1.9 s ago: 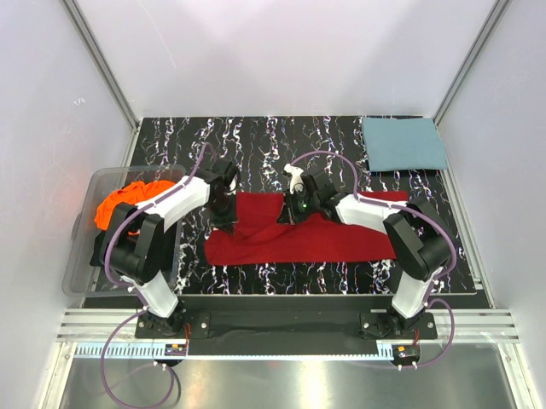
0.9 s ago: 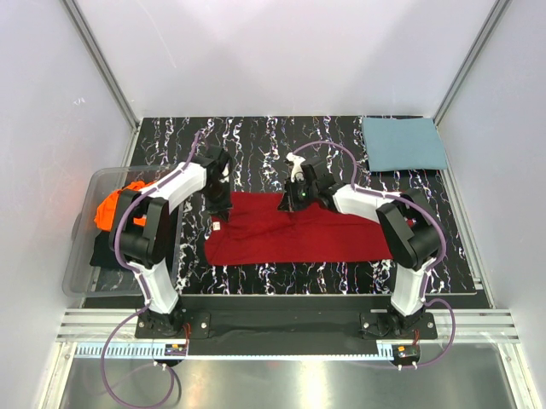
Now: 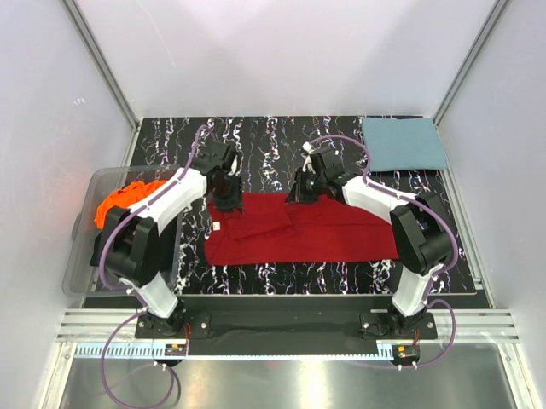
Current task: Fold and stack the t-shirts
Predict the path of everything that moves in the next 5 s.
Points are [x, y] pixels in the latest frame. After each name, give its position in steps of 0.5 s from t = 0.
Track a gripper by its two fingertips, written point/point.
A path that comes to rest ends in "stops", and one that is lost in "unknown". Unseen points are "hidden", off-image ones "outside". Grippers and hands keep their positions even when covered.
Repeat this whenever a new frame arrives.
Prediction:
red t-shirt: [308, 228] [308, 228] [308, 227] [308, 227] [308, 225] [308, 213] [305, 207] [306, 208] [309, 206] [313, 190] [311, 189]
left gripper: [227, 213]/[241, 211] [229, 227]/[241, 226] [228, 228]/[240, 227] [226, 218]/[238, 217] [224, 206]/[237, 204] [229, 179]/[240, 177] [229, 158]/[238, 156] [233, 209]/[242, 208] [244, 195]/[249, 194] [245, 162]/[250, 161] [296, 189]/[306, 189]
right gripper: [286, 201]/[296, 204] [286, 214]/[293, 217] [286, 219]/[292, 221] [286, 215]/[291, 217] [287, 209]/[292, 212] [298, 188]/[307, 192] [322, 176]/[331, 182] [331, 179]/[340, 186] [332, 181]/[341, 188] [334, 170]/[343, 179] [346, 186]/[355, 197]

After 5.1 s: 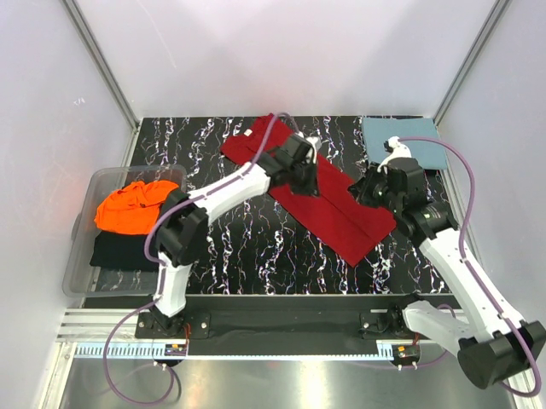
red t-shirt: [311, 189] [305, 199] [299, 209] [294, 220] [293, 220] [291, 215] [289, 210] stops
left gripper: [307, 196]/[319, 196] [288, 203]/[300, 203] [264, 208]/[276, 208] [240, 213]/[252, 212] [238, 177]/[248, 175] [238, 157]/[245, 156] [239, 143]/[246, 139] [246, 183]/[256, 178] [257, 265]/[268, 261] [264, 290]/[272, 287] [265, 296]/[269, 294]
right gripper: [348, 189]/[357, 201] [341, 191]/[350, 201] [332, 193]/[342, 200] [323, 194]/[333, 199] [312, 179]/[322, 184] [312, 172]/[322, 177] [314, 172]/[325, 179] [322, 204]/[332, 210] [333, 253]/[343, 258] [335, 261]/[343, 265] [334, 259]/[340, 263]

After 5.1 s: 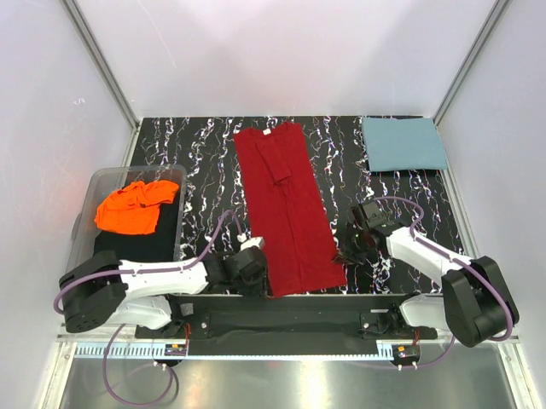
red t-shirt: [288, 210] [282, 214] [278, 217] [276, 218] [276, 218] [276, 218] [276, 218] [276, 216] [275, 205] [275, 191] [274, 185]
left gripper: [265, 297]/[269, 296] [251, 299]/[254, 298] [240, 301]/[244, 300] [237, 302]/[241, 301] [237, 302]/[241, 301] [237, 302]/[241, 301] [238, 301]/[241, 300] [240, 294]/[243, 293] [242, 259]/[245, 258] [243, 215]/[246, 213] [241, 196]/[243, 194]
right gripper: [334, 259]/[339, 262] [320, 258]/[327, 262] [316, 270]/[326, 276] [319, 284]/[329, 290] [318, 290]/[328, 296] [316, 294]/[325, 299] [315, 294]/[320, 297] [314, 287]/[318, 289] [307, 257]/[310, 259] [303, 216]/[307, 218] [305, 195]/[308, 197]

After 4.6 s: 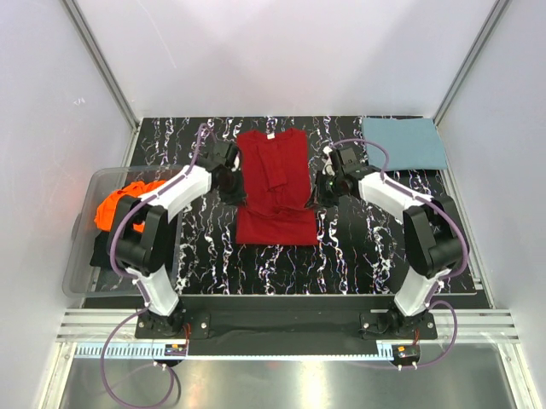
red t-shirt: [275, 188] [274, 184] [274, 182] [274, 182] [274, 182] [274, 182] [274, 182] [274, 182] [274, 182] [274, 185] [278, 207]
left gripper: [244, 205]/[247, 204] [240, 193]/[242, 191] [237, 186]/[241, 183] [235, 182]/[243, 178] [235, 188]/[244, 184] [235, 200]/[244, 196] [234, 212]/[243, 207] [232, 222]/[242, 217] [231, 227]/[241, 223] [233, 233]/[236, 232] [234, 257]/[238, 256]
right gripper: [305, 206]/[308, 208] [305, 190]/[308, 193] [305, 183]/[311, 187] [307, 182]/[315, 187] [305, 195]/[314, 199] [303, 208]/[313, 213] [305, 215]/[315, 220] [306, 221]/[317, 227] [308, 226]/[317, 232] [311, 232]/[314, 235] [321, 254]/[324, 257]

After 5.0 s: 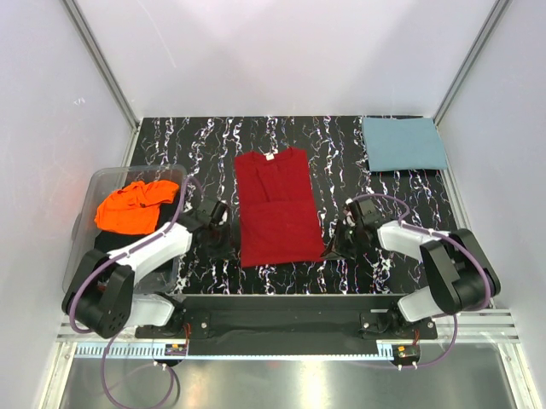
red t-shirt: [278, 209] [278, 209] [280, 208] [280, 210] [281, 212] [282, 212] [282, 215] [282, 218] [281, 208] [279, 198] [279, 186]
left gripper: [234, 259]/[238, 257] [240, 219]/[248, 215] [240, 210]/[246, 206] [236, 224]/[245, 220] [235, 267]/[244, 262] [239, 268]/[246, 262] [239, 268]/[244, 266] [246, 257]/[250, 255] [240, 221]/[243, 219] [234, 174]/[238, 172] [238, 161]/[242, 158]
right gripper: [322, 256]/[325, 258] [322, 255]/[325, 258] [322, 255]/[325, 257] [323, 259]/[327, 262] [323, 264]/[327, 267] [323, 263]/[327, 266] [325, 263]/[328, 265] [330, 249]/[333, 252] [328, 215]/[331, 218] [317, 165]/[320, 168] [309, 152]/[313, 156]

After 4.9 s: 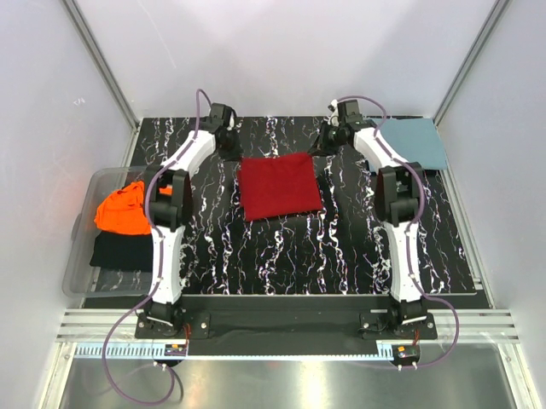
red t-shirt: [280, 187] [272, 182] [272, 180] [267, 176] [258, 172] [260, 178] [266, 192] [273, 197] [272, 196] [272, 192] [272, 191]
left gripper: [239, 161]/[242, 158] [234, 158]/[237, 155] [234, 153]/[237, 151] [229, 152]/[232, 150] [221, 155]/[224, 152] [222, 160]/[226, 156] [230, 170]/[234, 167] [235, 175]/[240, 172] [235, 172]/[240, 169] [235, 170]/[240, 167] [231, 164]/[241, 160]
right gripper: [308, 153]/[311, 155] [316, 152]/[326, 162] [305, 170]/[316, 178] [296, 182]/[308, 188] [289, 182]/[300, 188] [290, 191]/[301, 196] [294, 204]/[306, 210] [305, 191]/[315, 200] [305, 174]/[315, 182] [304, 169]/[314, 177] [309, 176]/[319, 186]

